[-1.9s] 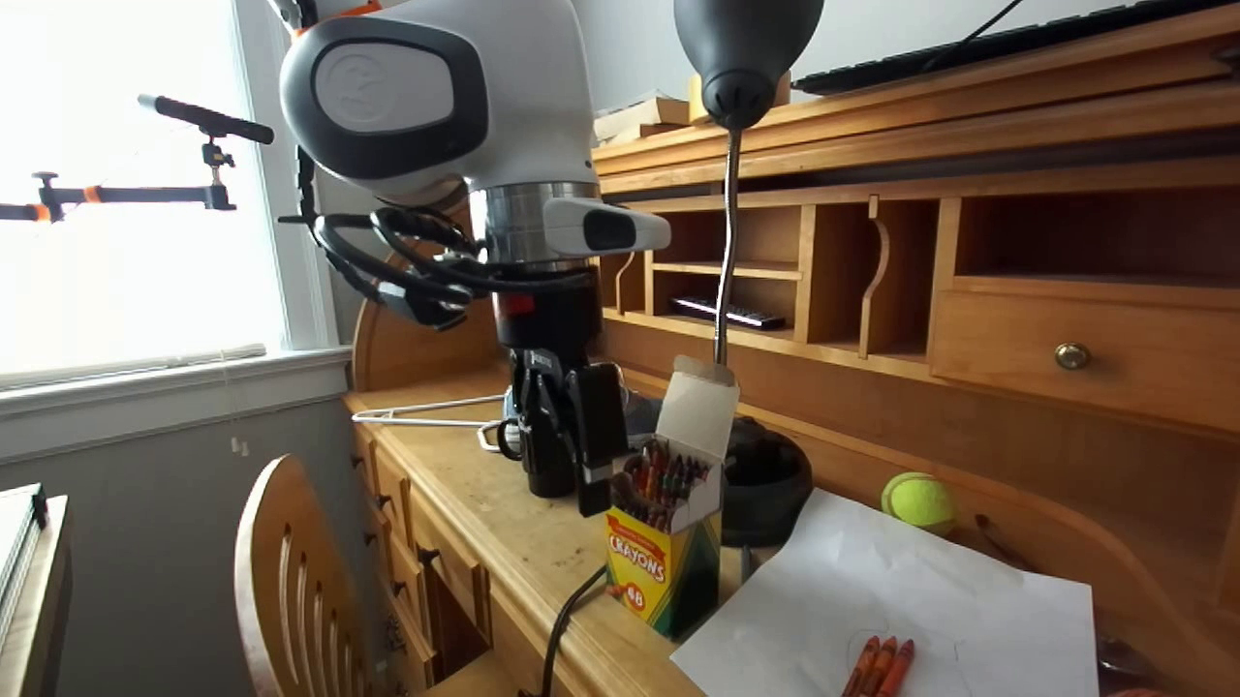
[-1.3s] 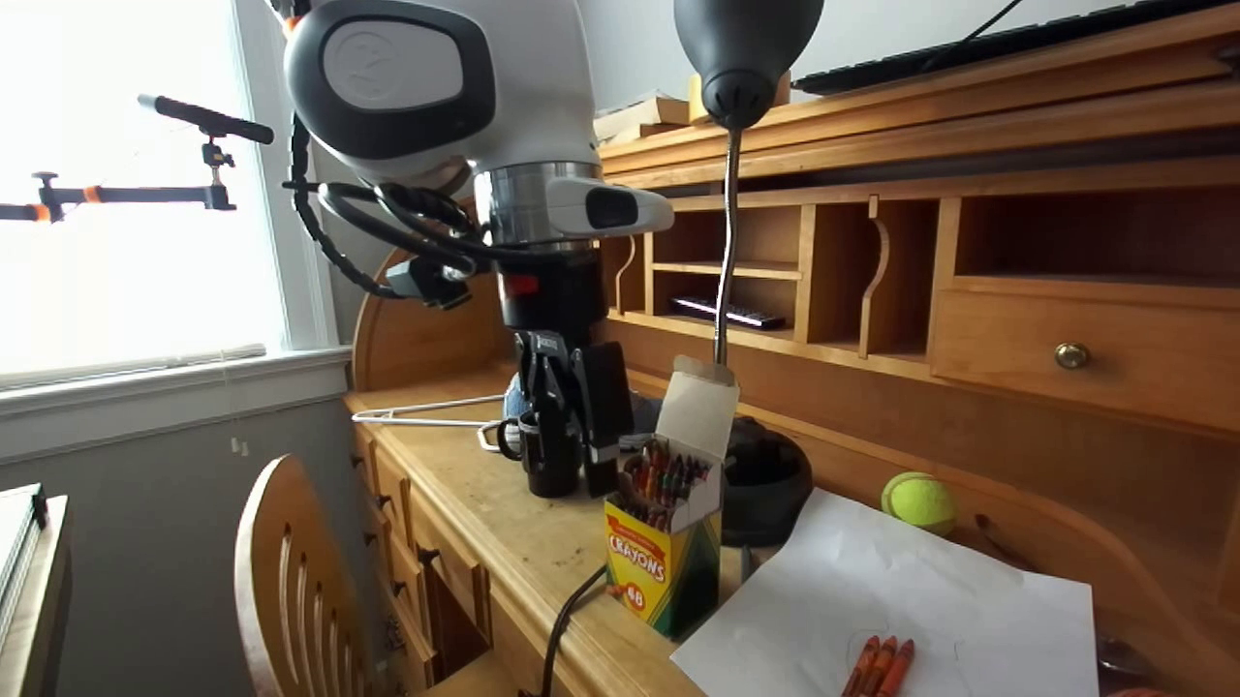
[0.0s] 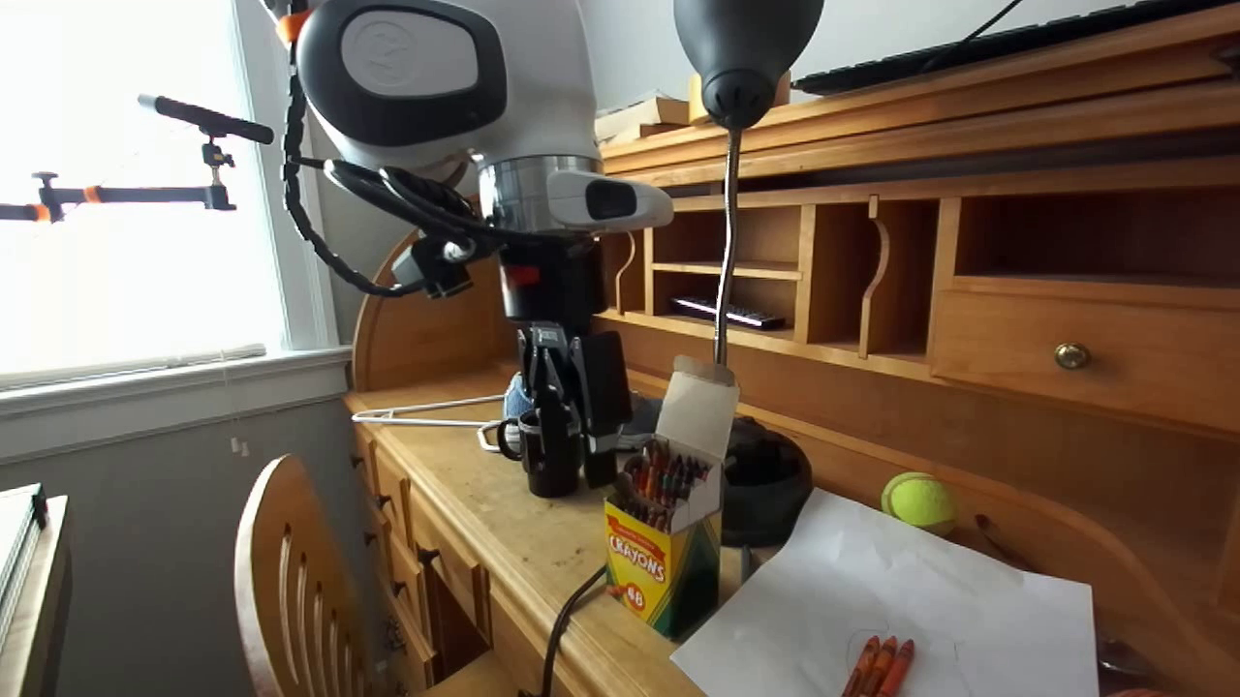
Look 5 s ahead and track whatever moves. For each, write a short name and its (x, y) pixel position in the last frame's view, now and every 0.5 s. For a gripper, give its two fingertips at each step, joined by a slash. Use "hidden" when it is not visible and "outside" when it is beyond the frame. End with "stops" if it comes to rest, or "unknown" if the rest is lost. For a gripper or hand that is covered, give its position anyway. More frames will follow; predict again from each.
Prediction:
gripper: (603, 483)/(558, 455) (587, 496)/(564, 483) (580, 499)/(574, 496) (585, 499)/(579, 495) (589, 478)/(582, 475) (594, 463)/(587, 459) (588, 451)/(582, 445) (581, 445)/(575, 438) (583, 453)/(578, 446) (606, 462)/(600, 454) (607, 450)/(601, 443)

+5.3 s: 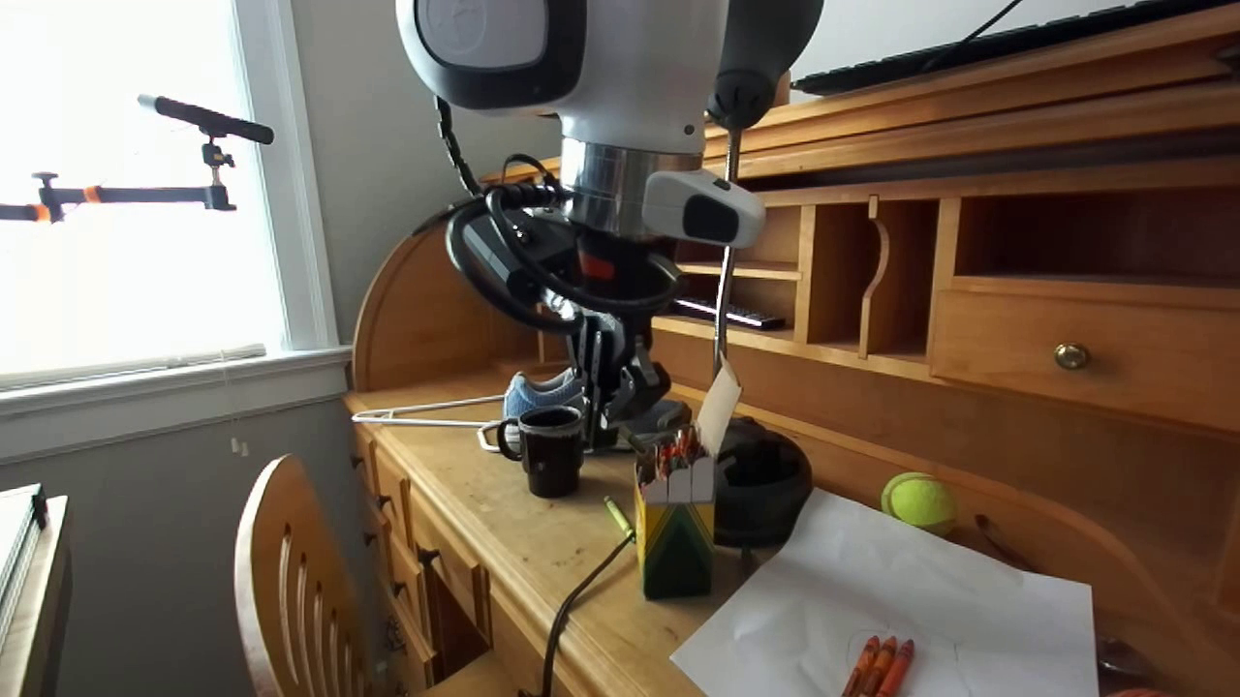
gripper: (602, 448)/(597, 441) (595, 449)/(590, 442) (608, 458)/(603, 450) (615, 461)/(610, 454) (620, 461)/(615, 454) (627, 468)/(622, 461) (638, 475)/(633, 468) (651, 482)/(626, 451) (664, 492)/(615, 434) (657, 493)/(609, 435) (622, 495)/(593, 456)

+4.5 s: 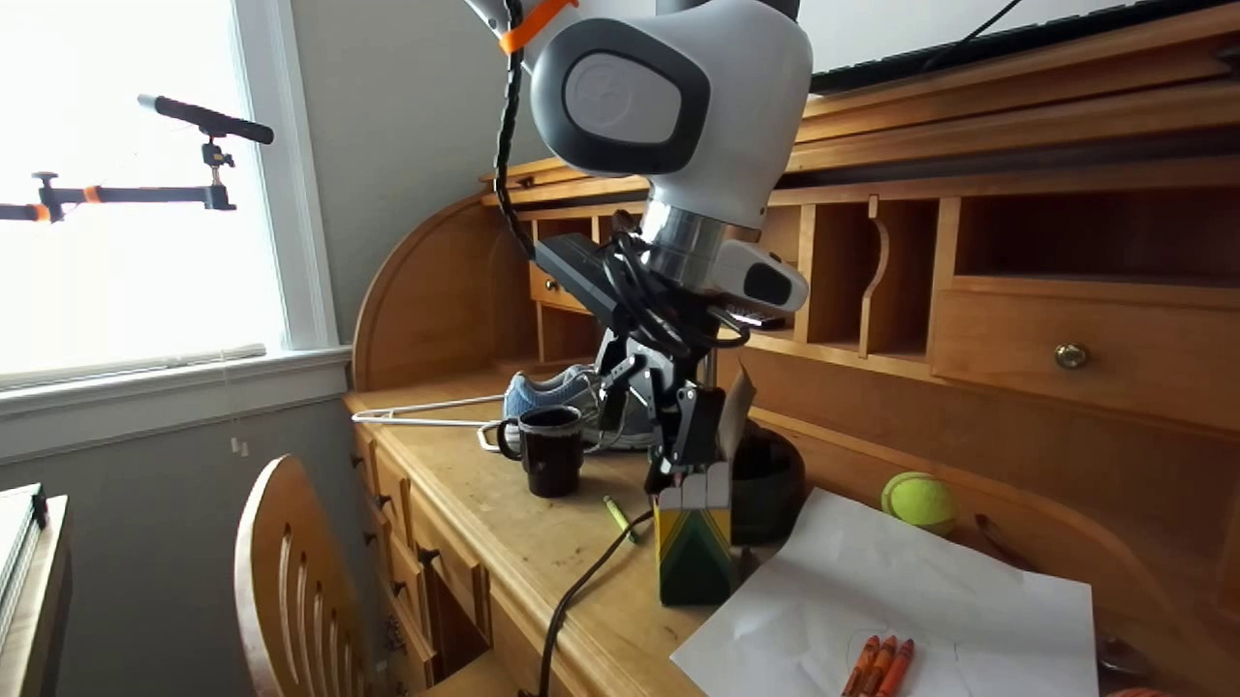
gripper: (655, 493)/(608, 435) (620, 494)/(593, 458) (608, 455)/(606, 454) (633, 451)/(632, 450) (659, 444)/(658, 444) (659, 445)/(659, 445) (657, 444)/(657, 443) (656, 443)/(655, 443) (655, 450)/(654, 450) stops

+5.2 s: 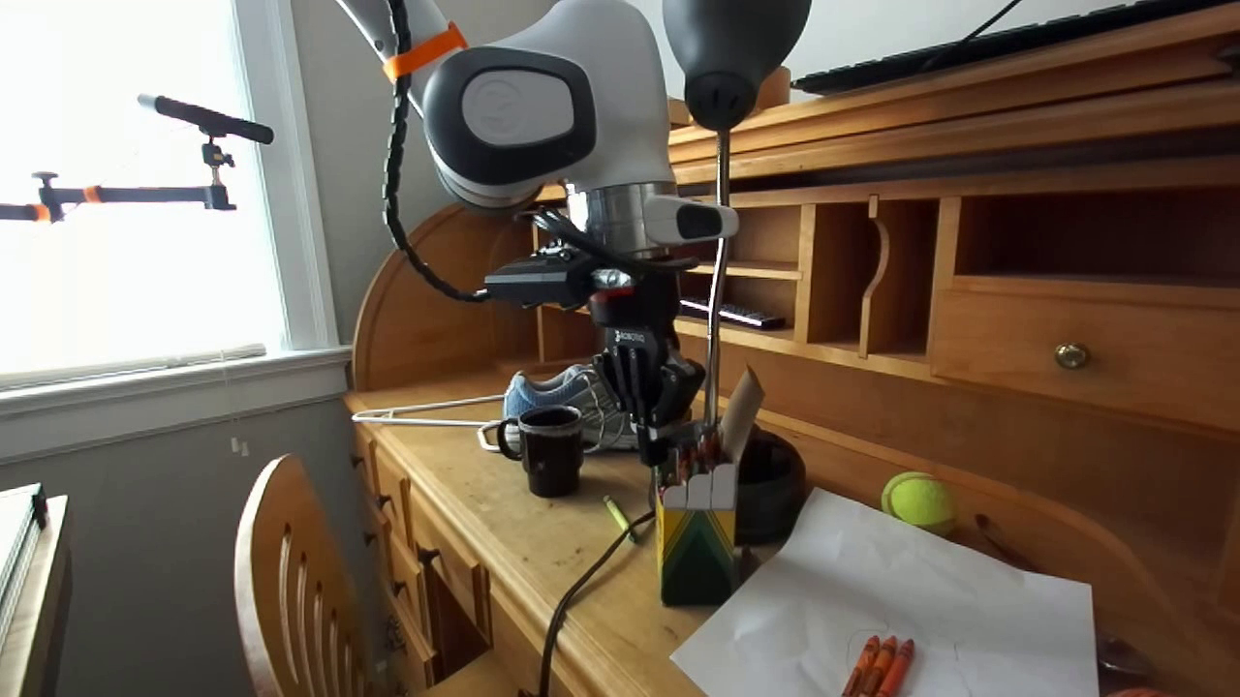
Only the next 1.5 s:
gripper: (657, 464)/(656, 464) (661, 457)/(660, 457) (633, 442)/(632, 441) (561, 411)/(554, 410)

